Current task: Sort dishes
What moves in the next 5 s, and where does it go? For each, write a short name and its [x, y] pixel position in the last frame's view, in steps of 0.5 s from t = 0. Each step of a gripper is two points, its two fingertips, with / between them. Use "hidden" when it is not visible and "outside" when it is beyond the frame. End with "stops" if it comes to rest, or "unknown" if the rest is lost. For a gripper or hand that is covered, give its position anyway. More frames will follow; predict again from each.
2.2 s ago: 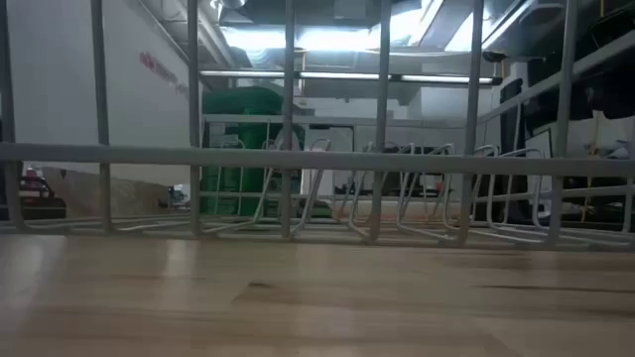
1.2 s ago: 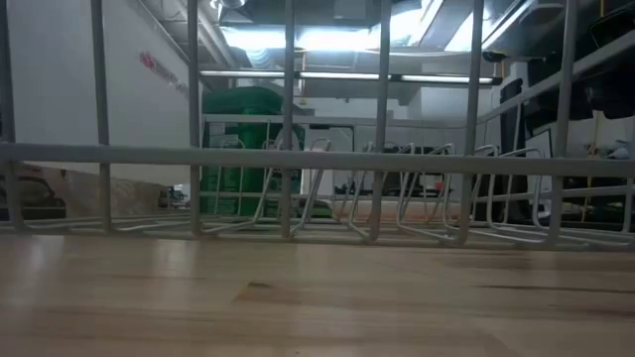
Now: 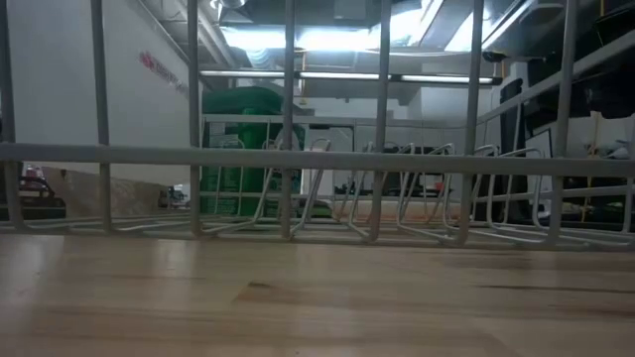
left gripper: outside outside outside outside outside outside [156, 128]/[135, 125] [163, 147]/[140, 142] [157, 164]/[134, 159] [155, 178]/[131, 174] [155, 192]/[130, 188]

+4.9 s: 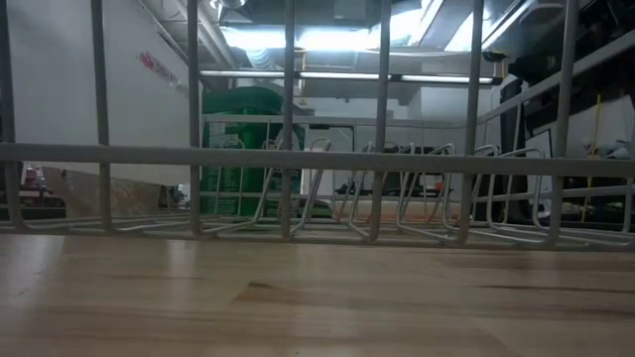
green plastic bin: [252, 154] [252, 154] [252, 154] [252, 154] [252, 154] [259, 154] [269, 155] [278, 156] [291, 156] [297, 156] [299, 156]
striped plate: hidden hidden hidden hidden hidden hidden hidden [183, 210] [192, 209] [196, 207] [198, 203]
left gripper: [154, 190]/[129, 186] [159, 198]/[134, 194] [166, 204]/[141, 200] [166, 205]/[143, 201] [167, 206]/[144, 202] [168, 206]/[147, 203] [170, 206]/[151, 203] [172, 206]/[154, 203] [169, 203]/[151, 199] [169, 201]/[151, 197] [166, 197]/[149, 193]
right gripper: outside outside outside outside outside outside outside outside outside [510, 69]/[514, 75] [505, 55]/[509, 61]

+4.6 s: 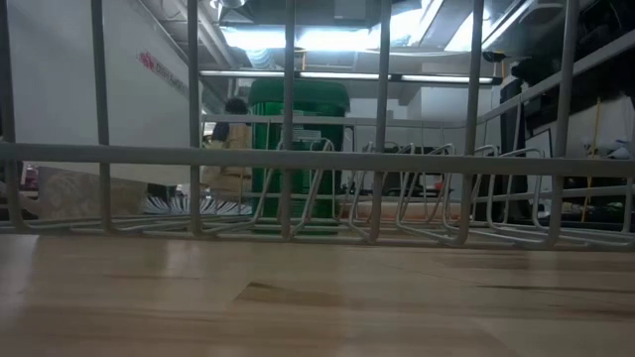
striped plate: [196, 206] [198, 202] [200, 198] [200, 197] [200, 197] [200, 197] [204, 195] [216, 190] stops
right gripper: [510, 69]/[514, 75] [504, 51]/[508, 57] [497, 33]/[502, 39] [441, 31]/[445, 37] [371, 33]/[375, 39] [306, 58]/[312, 63] [289, 78]/[295, 84] [298, 81]/[305, 87] [300, 81]/[307, 87] [299, 83]/[306, 88] [301, 88]/[309, 92]

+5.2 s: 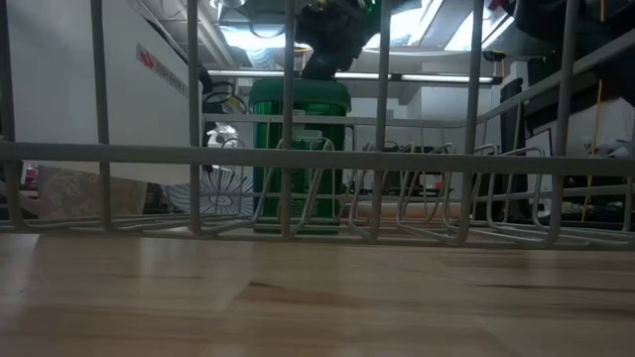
green plastic bin: [299, 156] [299, 156] [297, 162] [311, 169] [315, 170] [316, 171] stops
striped plate: [216, 191] [216, 191] [216, 193] [215, 196] [215, 196] [214, 198] [189, 204] hidden hidden hidden hidden
right gripper: [304, 90]/[313, 93] [305, 92]/[315, 94] [300, 103]/[310, 105] [309, 120]/[316, 122] [310, 121]/[318, 123] [300, 109]/[307, 112] [293, 112]/[300, 115] [294, 120]/[302, 122] [296, 122]/[305, 124] stops

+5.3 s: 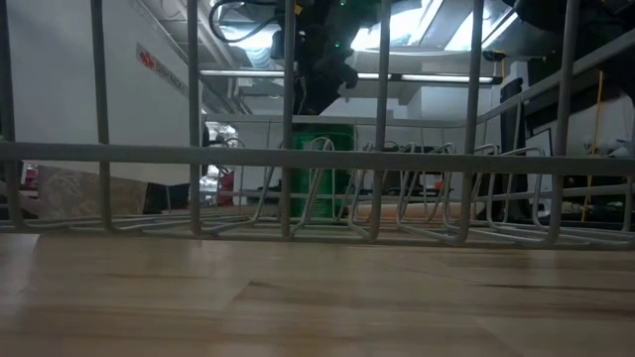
striped plate: hidden hidden [232, 203] [228, 187] [231, 178] [235, 172] [236, 167] [236, 164] [236, 166] [238, 155] [244, 127]
left gripper: [169, 208]/[149, 211] [171, 203]/[155, 208] [177, 192]/[164, 199] [195, 163]/[182, 165] [209, 148]/[196, 146] [217, 134]/[204, 132] [221, 120]/[209, 123] [227, 115]/[214, 119] [228, 115]/[215, 119] [224, 106]/[211, 109] [214, 83]/[202, 85]
right gripper: [296, 123]/[308, 124] [296, 123]/[309, 124] [291, 120]/[303, 122] [260, 107]/[268, 110] [256, 104]/[264, 110] [260, 109]/[271, 116] [263, 121]/[278, 126] [262, 127]/[279, 132] [261, 133]/[276, 136] [263, 125]/[276, 127] [270, 102]/[281, 103]

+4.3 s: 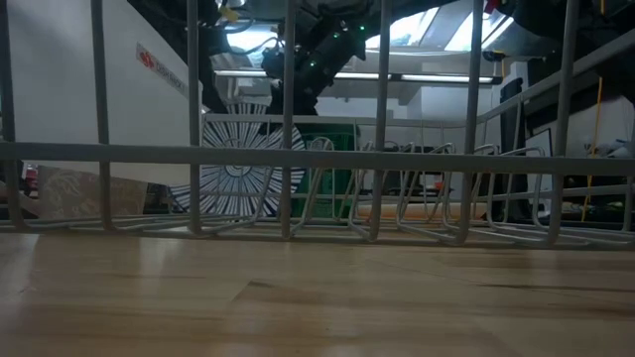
striped plate: [236, 166] [242, 138] [247, 111] [253, 83] [246, 57] [241, 36] [241, 32] [241, 28] stops
left gripper: [228, 115]/[215, 119] [218, 92]/[206, 95] [208, 69]/[196, 71] [198, 47]/[187, 47] [191, 33]/[181, 34] [186, 21]/[177, 23] [187, 16]/[178, 20] [188, 12]/[178, 16] [192, 8]/[181, 13] [199, 5]/[184, 10] [205, 3]/[188, 7]
right gripper: [261, 134]/[274, 136] [267, 111]/[279, 113] [273, 88]/[284, 90] [280, 65]/[290, 66] [286, 46]/[292, 54] [292, 30]/[295, 44] stops

